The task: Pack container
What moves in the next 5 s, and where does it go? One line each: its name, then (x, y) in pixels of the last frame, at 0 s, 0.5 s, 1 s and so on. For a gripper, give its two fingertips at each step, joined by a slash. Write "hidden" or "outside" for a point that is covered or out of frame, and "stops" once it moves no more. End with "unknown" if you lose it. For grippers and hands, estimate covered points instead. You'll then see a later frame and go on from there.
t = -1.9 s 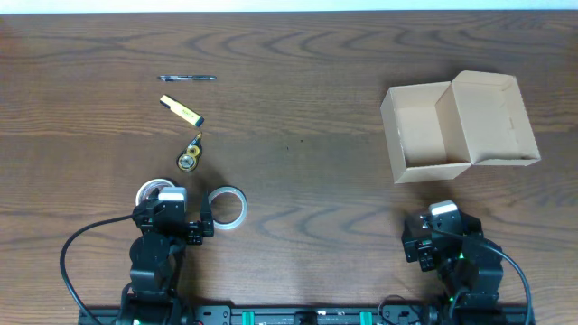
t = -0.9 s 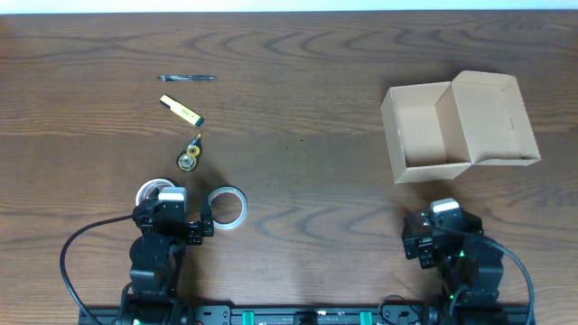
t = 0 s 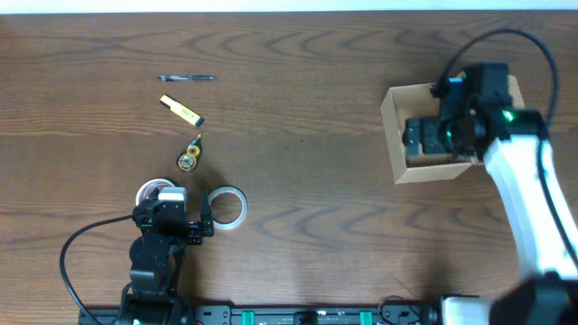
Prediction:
open cardboard box: (459, 126) (444, 122) (430, 117) (360, 107) (275, 97) (283, 99) (285, 103) (286, 106) stops
robot's right gripper: (405, 137)/(450, 135) (388, 135)/(430, 133) (388, 140)/(388, 140) (320, 155)/(320, 155) (285, 157)/(285, 157) (292, 159)/(292, 159) (294, 175)/(294, 155) (293, 165)/(295, 128) (299, 160)/(324, 113) (350, 166)/(386, 125) (371, 194)/(412, 164)

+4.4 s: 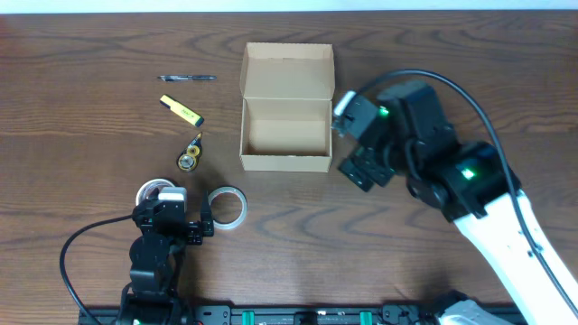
robot's left gripper: (159, 189)/(205, 192) (159, 189)/(205, 192) (159, 189)/(205, 192) (159, 189)/(205, 192) (159, 189)/(204, 192) (159, 189)/(205, 192) (158, 190)/(204, 192) (158, 189)/(204, 192) (140, 184)/(189, 179) (104, 240)/(136, 199) (125, 232)/(146, 190)
robot's right gripper: (344, 159)/(378, 117) (371, 193)/(412, 164) (378, 200)/(419, 175) (405, 205)/(451, 192) (425, 193)/(477, 195) (431, 190)/(482, 196) stops

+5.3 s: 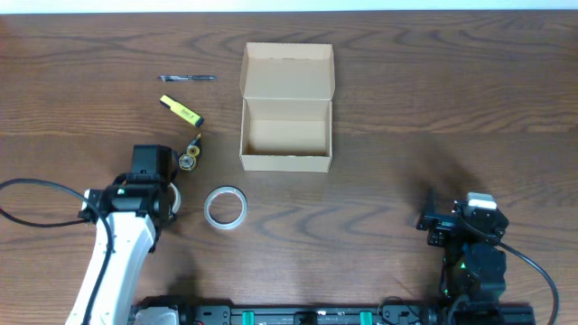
white tape roll: (157, 199) (157, 199) (157, 199) (157, 199) (155, 195) (151, 190) (162, 151) (216, 110) (260, 111) (277, 131) (284, 139)
robot's left gripper: (133, 236)/(141, 192) (146, 236)/(144, 194) (153, 237)/(150, 197) (152, 231)/(148, 195) (151, 224)/(149, 201) (152, 208)/(152, 207) (150, 179)/(150, 178) (205, 107)/(206, 106) (266, 121)/(267, 120) (264, 133)/(273, 130) (247, 127)/(273, 118)

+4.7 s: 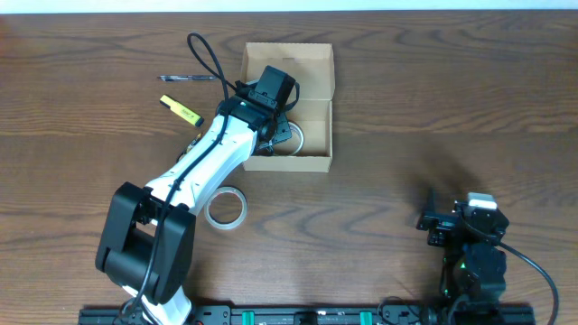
clear tape roll: (226, 208) (226, 208) (226, 208) (224, 201) (220, 191) (216, 180) (244, 124) (284, 116) (300, 136) (303, 141) (303, 141)
robot's left gripper: (262, 133)/(275, 129) (210, 135)/(239, 117) (192, 209)/(210, 179) (211, 233)/(222, 204) (220, 236)/(226, 220) (210, 220)/(210, 219) (228, 123)/(229, 122) (272, 126)/(273, 125) (278, 139)/(290, 133) (230, 121)/(251, 104) (148, 134)/(172, 112)

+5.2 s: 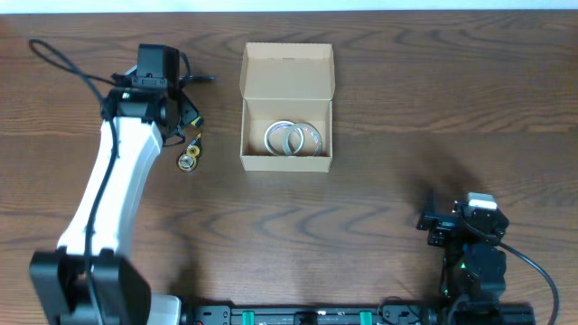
robot's left gripper: (156, 128)/(183, 110) (179, 143)/(210, 135) (176, 157)/(207, 154) (177, 163)/(207, 164) (174, 161)/(202, 164) (176, 160)/(200, 163) (180, 159)/(197, 162) (181, 154)/(198, 156) (176, 126)/(195, 128) (240, 114)/(259, 121) (275, 132)/(292, 140)

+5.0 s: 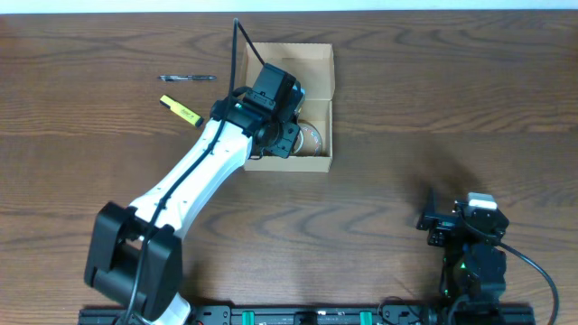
robot's left gripper: (275, 132)/(292, 140) (275, 132)/(297, 142) (265, 121)/(296, 127) (156, 93)/(185, 59) (175, 121)/(189, 85) (182, 131)/(189, 107) (187, 128)/(190, 119) (183, 114)/(187, 107) (256, 100)/(264, 95) (286, 125)/(294, 122) (291, 139)/(298, 135)

